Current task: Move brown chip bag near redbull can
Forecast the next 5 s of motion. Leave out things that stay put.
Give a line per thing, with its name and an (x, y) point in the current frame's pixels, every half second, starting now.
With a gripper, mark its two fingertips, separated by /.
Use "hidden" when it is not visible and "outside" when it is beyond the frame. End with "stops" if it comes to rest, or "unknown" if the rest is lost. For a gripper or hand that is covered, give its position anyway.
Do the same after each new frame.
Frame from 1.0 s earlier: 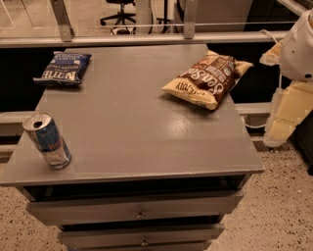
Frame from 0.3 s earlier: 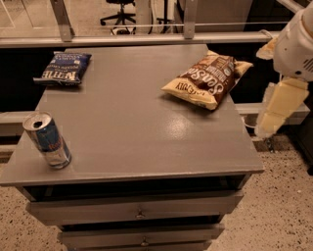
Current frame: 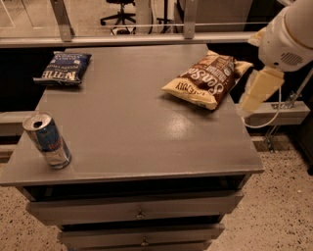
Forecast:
brown chip bag: (207, 80) (207, 80) (207, 80) (206, 80) (204, 79) (201, 77) (197, 72) (166, 90) (135, 108) (125, 117) (121, 123)
robot gripper: (242, 113)/(249, 41) (220, 96)/(241, 38) (210, 92)/(235, 48) (209, 88)/(228, 57) (209, 85)/(221, 66) (208, 78)/(215, 69) (207, 66)/(211, 60) (177, 83)/(179, 75) (146, 99)/(147, 89) (135, 105)/(135, 94) (130, 110)/(130, 98)

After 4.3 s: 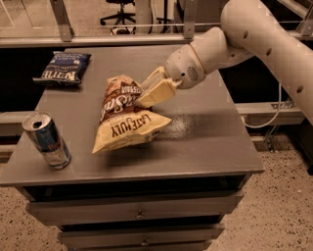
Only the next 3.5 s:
brown chip bag: (127, 116) (122, 121) (117, 126) (115, 129) (118, 129) (120, 129) stops
robot gripper: (136, 104)/(136, 93) (132, 108)/(131, 96) (127, 113)/(126, 100) (127, 117)/(125, 99) (135, 119)/(131, 91) (144, 122)/(136, 83) (164, 109)/(157, 67) (180, 95)/(175, 54)

